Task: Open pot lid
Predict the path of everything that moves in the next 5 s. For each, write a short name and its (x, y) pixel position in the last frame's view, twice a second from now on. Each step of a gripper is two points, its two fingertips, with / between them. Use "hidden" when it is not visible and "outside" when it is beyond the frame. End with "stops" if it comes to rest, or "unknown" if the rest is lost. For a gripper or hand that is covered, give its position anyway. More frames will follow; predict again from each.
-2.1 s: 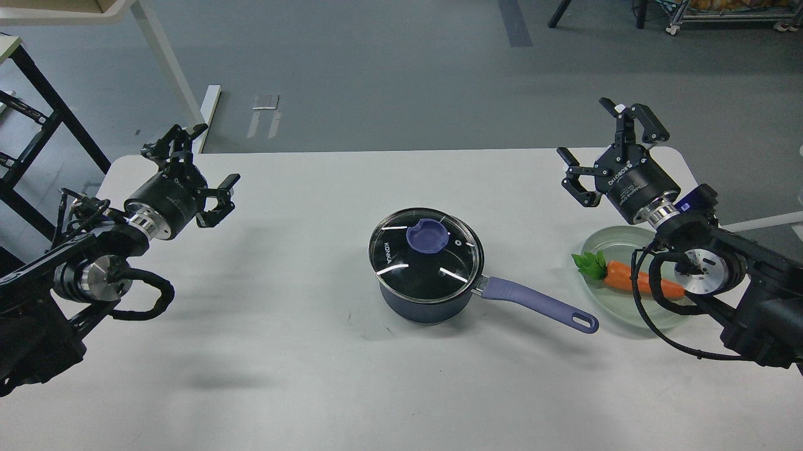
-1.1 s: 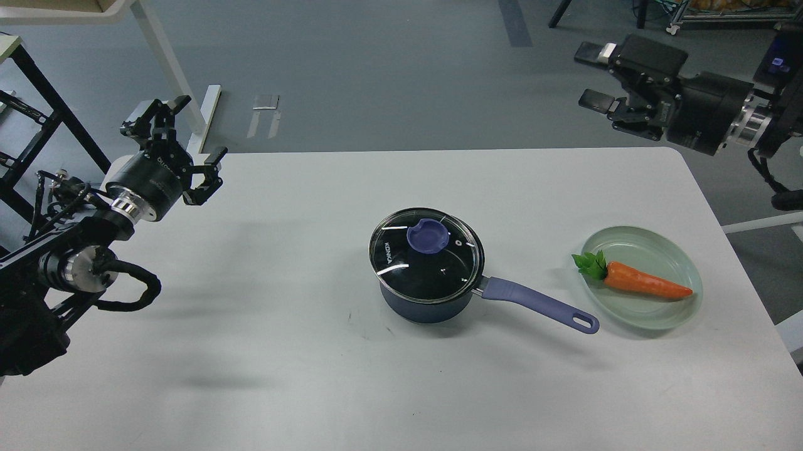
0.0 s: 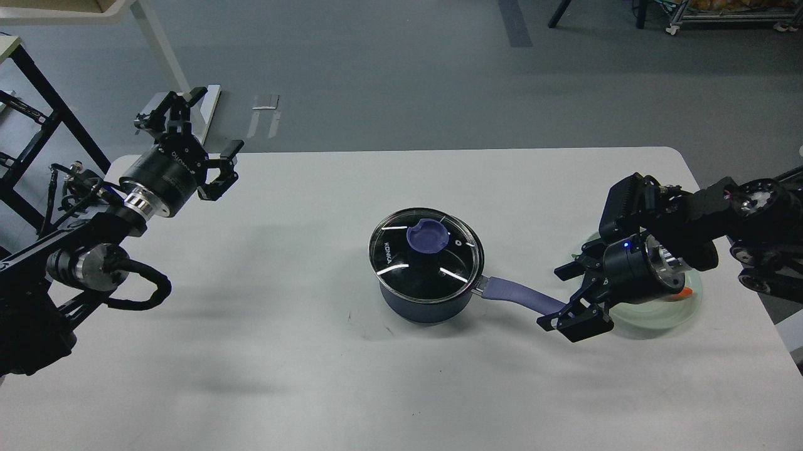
robot's left gripper: (199, 91)/(234, 139) (200, 90)/(235, 137) (201, 89)/(236, 137) (213, 84)/(240, 132) (375, 104)/(348, 103) (439, 248)/(420, 196) (441, 254)/(424, 203) (444, 264)/(426, 214) (444, 262)/(426, 214) (443, 259)/(433, 232) (448, 250)/(439, 226)
robot's right gripper: (545, 317)/(561, 273) (532, 324)/(544, 291) (537, 319)/(543, 301) stops

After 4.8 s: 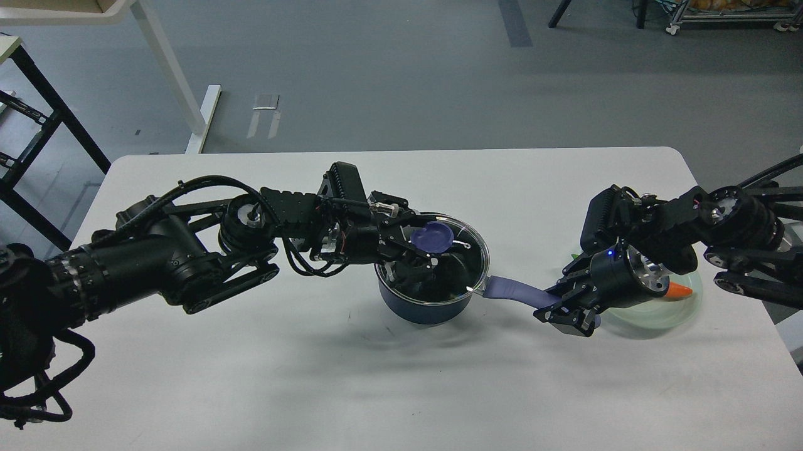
glass lid with purple knob: (432, 257) (417, 201) (263, 222) (229, 285) (231, 292) (233, 297) stops
robot's left gripper: (444, 254)/(435, 230) (422, 194)/(413, 169) (259, 223)/(249, 198) (234, 281)/(223, 257) (238, 289)/(222, 258) (238, 305)/(216, 261) (255, 212)/(221, 197) (187, 50)/(205, 102) (212, 112)/(239, 158) stops
robot's right gripper: (540, 313)/(544, 300) (541, 313)/(545, 300) (541, 313)/(545, 300) (540, 313)/(544, 300) (540, 313)/(544, 300) (541, 313)/(545, 300) (541, 313)/(545, 300) (542, 312)/(547, 299) (541, 312)/(547, 296) (544, 308)/(561, 264) (525, 141)/(554, 141)

